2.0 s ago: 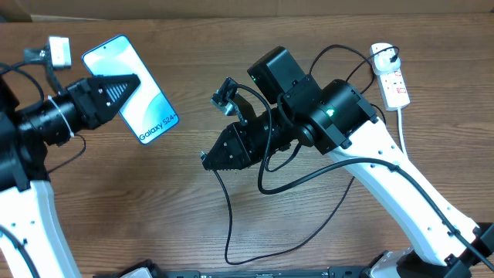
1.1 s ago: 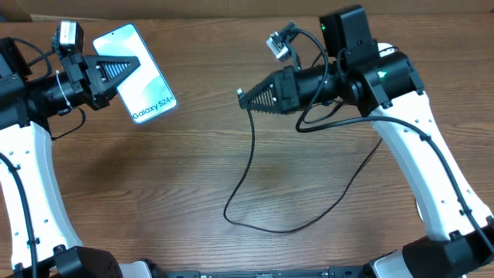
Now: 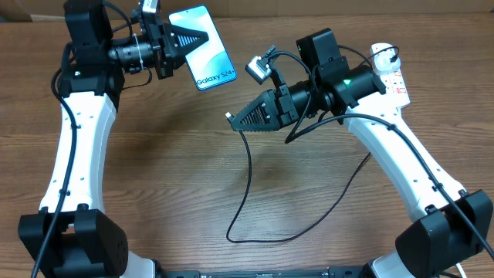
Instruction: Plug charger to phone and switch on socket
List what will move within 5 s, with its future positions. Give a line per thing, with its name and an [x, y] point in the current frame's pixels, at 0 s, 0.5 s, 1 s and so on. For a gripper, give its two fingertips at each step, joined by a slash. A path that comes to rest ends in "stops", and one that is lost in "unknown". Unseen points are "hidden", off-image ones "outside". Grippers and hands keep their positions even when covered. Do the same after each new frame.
black charging cable: [313, 146] [310, 142] [309, 140] stops
robot's right gripper: [235, 127]/[235, 127] [229, 113]/[229, 113] [226, 104]/[226, 104] [225, 102]/[225, 102] [225, 100]/[225, 100] [224, 99]/[224, 99] [224, 99]/[224, 99] [223, 97]/[223, 97] [222, 95]/[222, 95] [221, 93]/[221, 93] [220, 90]/[220, 90]

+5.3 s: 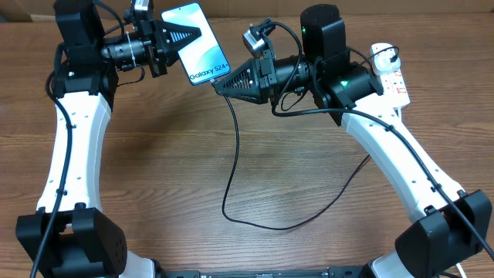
blue Galaxy smartphone: [196, 43] [193, 41] [191, 40] [184, 39] [157, 50] [158, 99] [158, 106] stops
black charging cable: [308, 137] [307, 136] [300, 134] [299, 134] [304, 140] [313, 151] [314, 157] stops
robot's left gripper: [201, 37]/[201, 36] [198, 34]/[198, 34] [195, 32]/[195, 32] [194, 32]/[194, 32] [159, 43]/[159, 43] [157, 96]/[158, 96] [155, 101]/[156, 101] stops
robot's right gripper: [219, 89]/[219, 89] [219, 85]/[219, 85] [213, 84]/[213, 84] [208, 84]/[208, 84] [238, 104]/[238, 104] [275, 125]/[275, 125] [271, 139]/[275, 141] [263, 143]/[269, 146] [267, 140]/[270, 141] stops

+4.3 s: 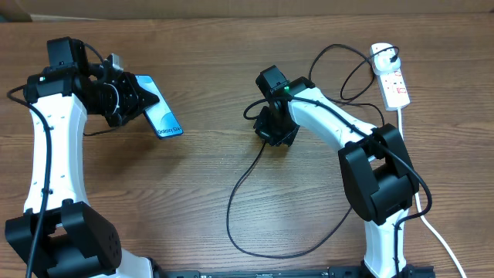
blue Galaxy smartphone: [158, 107] [158, 107] [158, 107] [162, 97] [171, 78] [181, 66] [188, 51] [191, 46] stops
black charging cable: [314, 157] [314, 157] [314, 157] [312, 158] [309, 157] [306, 150] [302, 144] [299, 140] [298, 138] stops
robot's left gripper: [156, 101]/[156, 101] [156, 101]/[156, 101] [156, 101]/[156, 101] [156, 100]/[156, 100] [175, 68]/[175, 68] [172, 53]/[172, 53] [192, 42]/[192, 42] [195, 38]/[195, 37] [199, 38]/[199, 38] stops
robot's right gripper: [266, 139]/[269, 141] [266, 140]/[269, 141] [266, 141]/[269, 142] [265, 143]/[265, 143] [240, 139]/[240, 139] [230, 145]/[230, 145] [219, 123]/[219, 123] [215, 114]/[215, 114] [214, 110]/[214, 110] [212, 106]/[212, 106] [209, 107]/[209, 107]

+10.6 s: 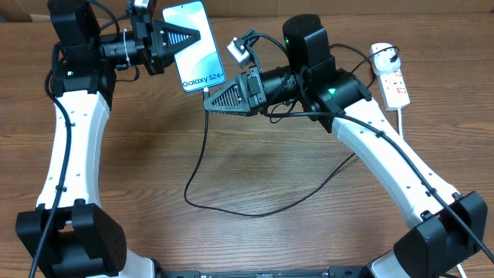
blue Galaxy smartphone: [194, 46] [194, 47] [193, 46] [193, 46] [193, 46] [194, 47] [200, 64] [217, 91] [226, 101] [228, 109] [224, 112]
black charging cable: [290, 133] [293, 135] [294, 136] [294, 135] [294, 135] [293, 135] [294, 139] [297, 148] [300, 153] [300, 156] [299, 157]
robot's left gripper: [199, 39]/[199, 39] [199, 40]/[199, 40] [199, 39]/[199, 39] [199, 39]/[199, 39] [198, 38]/[198, 38] [199, 37]/[199, 37] [198, 56]/[198, 56] [234, 96]/[234, 96] [232, 103]/[234, 102] [226, 105]/[232, 102] [212, 111]/[219, 106]
robot's right gripper: [209, 106]/[209, 106] [212, 105]/[212, 105] [212, 104]/[212, 104] [211, 100]/[211, 100] [211, 99]/[211, 99] [210, 98]/[228, 107] [221, 124]/[242, 125] [234, 126]/[263, 123] [237, 127]/[266, 124] stops

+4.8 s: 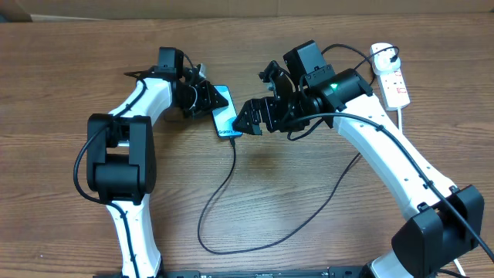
robot's left gripper: [217, 108]/[224, 104] [207, 114]/[215, 109] [175, 83]/[190, 77] [142, 62]/[161, 54] [113, 104]/[138, 97] [123, 154]/[164, 138] [134, 153]/[176, 135] [138, 147]/[180, 131] [98, 157]/[150, 142] [99, 161]/[151, 146] [99, 163]/[151, 147]
robot's right gripper: [237, 128]/[267, 125] [239, 127]/[269, 123] [254, 120]/[289, 121] [368, 75]/[403, 97] [411, 81]/[440, 112] [433, 53]/[464, 83] [431, 59]/[461, 84] [416, 71]/[447, 90] [407, 76]/[436, 94] [404, 73]/[433, 91] [404, 72]/[432, 91]

